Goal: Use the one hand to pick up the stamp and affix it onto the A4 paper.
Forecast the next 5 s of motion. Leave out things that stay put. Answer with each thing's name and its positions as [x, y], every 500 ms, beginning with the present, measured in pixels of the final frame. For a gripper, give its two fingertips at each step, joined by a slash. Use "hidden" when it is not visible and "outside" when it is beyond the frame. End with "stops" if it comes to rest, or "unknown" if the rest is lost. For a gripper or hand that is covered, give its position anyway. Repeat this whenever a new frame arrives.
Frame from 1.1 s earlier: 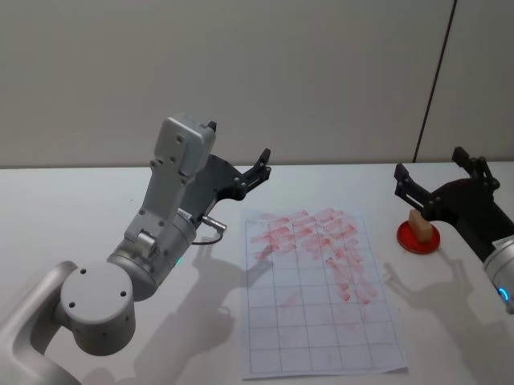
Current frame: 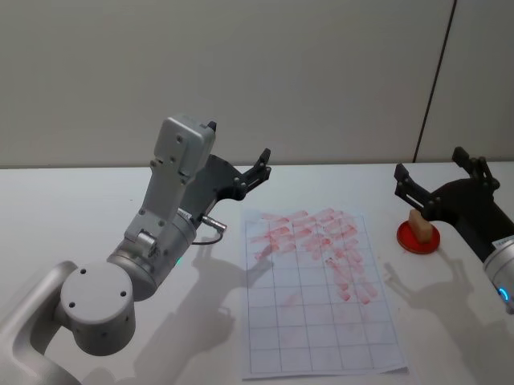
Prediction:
tan rectangular stamp: [420, 226] [420, 226] [420, 226] [420, 226] [420, 226] [421, 225] [421, 225] [419, 226] [415, 216] [399, 201] [369, 217]
robot's right gripper: [399, 172]/[453, 156] [403, 177]/[458, 165] [411, 192]/[464, 185] [406, 211]/[456, 203] [403, 221]/[451, 213] [407, 226]/[443, 220] [418, 227]/[431, 225] [416, 230]/[426, 228] [413, 227]/[424, 225] [396, 187]/[408, 185] [359, 196]/[370, 193]

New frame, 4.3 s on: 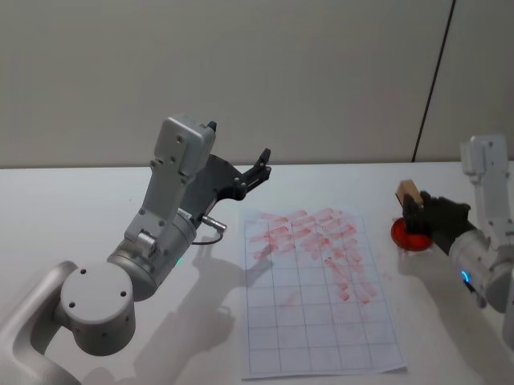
tan rectangular stamp: [410, 196] [379, 212] [348, 228] [326, 250] [319, 264] [318, 269] [318, 260] [333, 214] [375, 181] [422, 197] [427, 213]
robot's right gripper: [406, 197]/[417, 195] [371, 187]/[382, 184] [339, 221]/[350, 217] [323, 256]/[334, 252] [317, 274]/[327, 270] [318, 281]/[328, 277] [317, 276]/[327, 272] [324, 219]/[334, 216] [378, 184]/[389, 182] [423, 206]/[435, 204] [424, 217]/[434, 216]

